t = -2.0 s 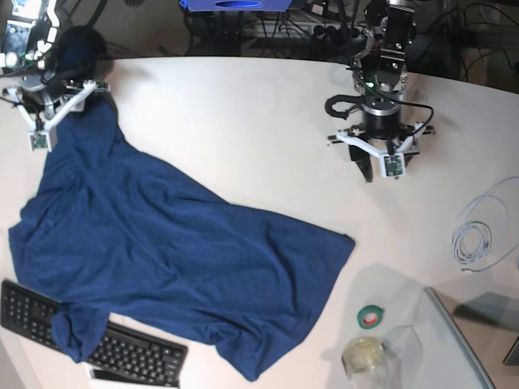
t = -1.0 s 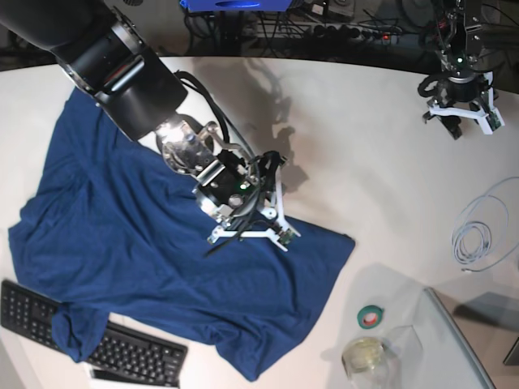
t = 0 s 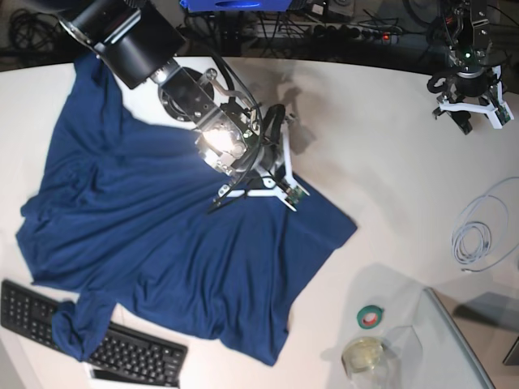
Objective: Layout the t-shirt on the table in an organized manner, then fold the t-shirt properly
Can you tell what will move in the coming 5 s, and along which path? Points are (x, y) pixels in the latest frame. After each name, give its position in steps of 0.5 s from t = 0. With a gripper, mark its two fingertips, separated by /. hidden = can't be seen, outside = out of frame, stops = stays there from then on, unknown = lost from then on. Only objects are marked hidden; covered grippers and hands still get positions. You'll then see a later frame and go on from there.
robot's left gripper: (485, 115)/(465, 129) (483, 121)/(464, 134) (478, 125)/(458, 138) (474, 124)/(454, 137) (332, 173)/(304, 174) (294, 182)/(258, 184) (314, 184)/(286, 201) (292, 190)/(288, 192) (323, 207)/(322, 208) (291, 247)/(290, 248) (297, 261)/(262, 289)
robot's right gripper: (272, 178)/(271, 179) (199, 241)/(189, 246) (276, 195)/(261, 211) (284, 195)/(271, 212) (151, 231)/(128, 238) (112, 192)/(90, 197) (114, 182)/(93, 187) stops

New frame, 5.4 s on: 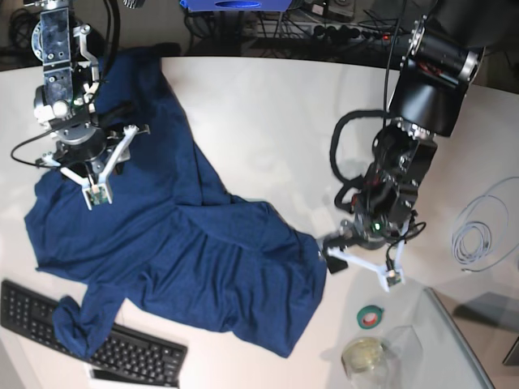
blue t-shirt: (165, 226) (165, 226) (165, 226) (165, 226) (165, 226) (174, 219) (191, 207) (206, 194) (211, 187) (208, 181) (206, 178)
robot's left gripper: (379, 247)/(337, 265) (350, 255)/(318, 253) (340, 250)/(293, 248) (318, 262)/(278, 260) (297, 253)/(285, 252) (333, 268)/(332, 269) (402, 170)/(401, 170) (426, 148)/(426, 148) (425, 135)/(424, 136) (418, 110)/(418, 110) (413, 101)/(412, 101)
robot's right gripper: (118, 178)/(97, 183) (133, 178)/(111, 182) (131, 174)/(110, 178) (131, 177)/(109, 181) (130, 178)/(108, 182) (96, 177)/(75, 177) (58, 153)/(40, 148) (70, 126)/(44, 117) (80, 104)/(77, 104) (54, 100)/(53, 99) (51, 105)/(50, 105)

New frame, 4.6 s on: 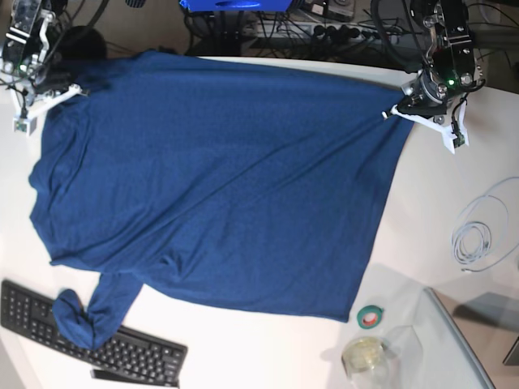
blue t-shirt: (208, 180) (206, 177) (193, 201) (193, 187) (193, 179) (193, 178) (193, 177) (193, 177) (186, 196) (165, 258) (153, 304)
robot's left gripper: (417, 109)/(416, 109) (413, 105)/(412, 105) (401, 147)/(400, 148) (386, 127)/(385, 127) (384, 123)/(383, 123) (385, 121)/(384, 121) (385, 115)/(385, 115) (385, 115)/(384, 115) (389, 121)/(388, 122) (333, 282)/(333, 282) outside
robot's right gripper: (55, 102)/(53, 102) (45, 113)/(44, 113) (26, 155)/(25, 155) (50, 142)/(39, 137) (69, 111)/(42, 104) (68, 99)/(42, 91) (42, 97)/(13, 88) (52, 92)/(29, 82) (19, 118)/(18, 118) (15, 274)/(14, 273) outside

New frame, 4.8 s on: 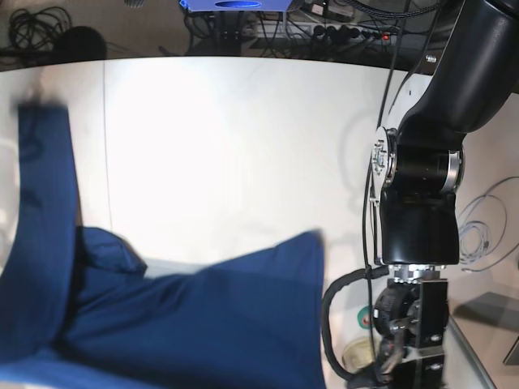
blue t-shirt: (146, 312) (164, 292) (178, 268) (188, 235) (194, 225) (195, 232) (196, 240) stops
robot's left gripper: outside (367, 325)/(366, 325) (368, 208)/(367, 208) (390, 154)/(389, 155) (396, 133)/(396, 133) (397, 177)/(397, 178) (379, 163)/(378, 163) (381, 164)/(380, 164) stops
robot's right gripper: outside outside (22, 209)/(21, 209) (15, 163)/(14, 163) (15, 154)/(14, 154) (42, 232)/(41, 232) (42, 171)/(4, 172) (51, 177)/(25, 175) (51, 146)/(51, 146) (67, 169)/(46, 170) (62, 138)/(61, 138)

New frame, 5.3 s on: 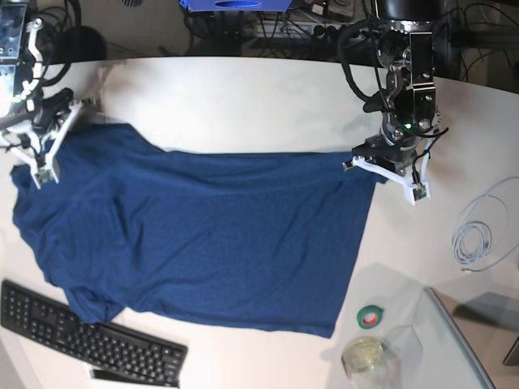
blue t-shirt: (191, 233) (194, 237) (197, 240) (199, 241) (199, 239) (198, 236) (198, 231) stops
robot's left gripper: (383, 170)/(382, 170) (385, 181)/(385, 181) (388, 171)/(387, 171) (388, 172)/(388, 172) (388, 172)/(387, 172) (391, 184)/(390, 184) (392, 182)/(391, 182) (392, 179)/(391, 180) (392, 175)/(392, 175) stops
robot's right gripper: (56, 141)/(55, 141) (67, 246)/(65, 246) (96, 220)/(69, 229) (114, 186)/(95, 192) (77, 175)/(76, 176) (38, 154)/(37, 155) (135, 130)/(122, 138) (82, 160)/(59, 161) (38, 164)/(15, 162) (58, 179)/(36, 175) (47, 168)/(45, 168)

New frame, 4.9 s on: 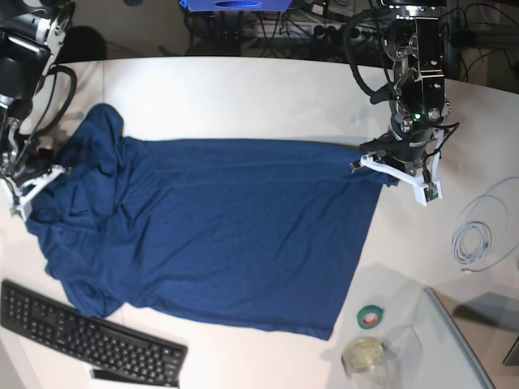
blue t-shirt: (198, 229) (196, 224) (194, 220) (192, 217) (192, 217) (191, 210) (191, 203) (193, 197) (194, 197) (196, 199) (199, 201)
robot's left gripper: (392, 175)/(391, 176) (389, 160)/(388, 160) (387, 157)/(386, 157) (389, 157)/(388, 157) (389, 157)/(389, 157) (390, 154)/(389, 154) (390, 152)/(389, 152) (387, 120)/(386, 120) (388, 114)/(388, 114) stops
robot's right gripper: (50, 176)/(47, 175) (16, 134)/(13, 134) (32, 101)/(29, 101) (48, 159)/(20, 159) (61, 160)/(45, 157) (43, 118)/(42, 118) (44, 89)/(43, 89) (25, 109)/(24, 109) (95, 160)/(94, 161) (97, 167)/(72, 170) (39, 89)/(17, 97)

